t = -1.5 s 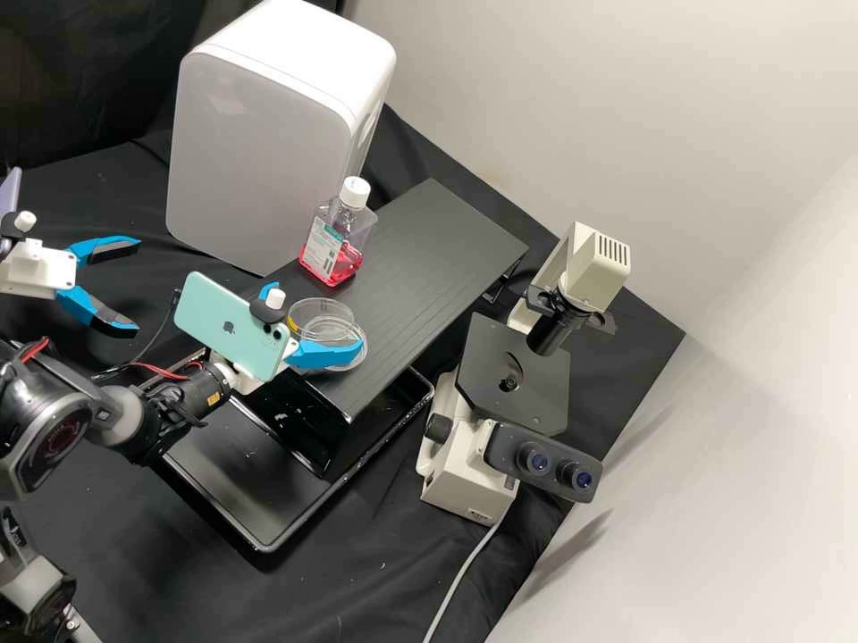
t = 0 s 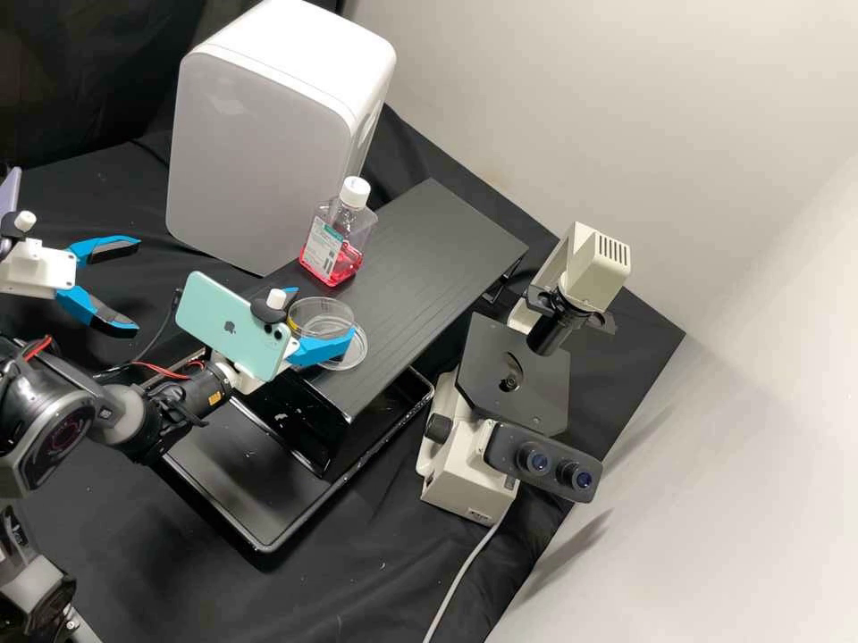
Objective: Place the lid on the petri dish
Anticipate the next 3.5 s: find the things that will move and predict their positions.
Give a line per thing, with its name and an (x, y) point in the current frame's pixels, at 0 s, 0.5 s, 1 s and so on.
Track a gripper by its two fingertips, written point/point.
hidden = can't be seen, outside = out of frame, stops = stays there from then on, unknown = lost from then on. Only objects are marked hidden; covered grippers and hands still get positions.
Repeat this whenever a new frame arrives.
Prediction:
clear petri dish lid: (320, 323) (327, 330) (334, 338) (332, 331) (329, 326) (325, 329) stops
robot's right gripper: (349, 334)/(297, 296) (356, 344)/(305, 303) (353, 351)/(303, 302) (350, 353)/(301, 304) (346, 356)/(294, 309) (356, 376)/(279, 305) (353, 383)/(276, 312) (361, 393)/(287, 320)

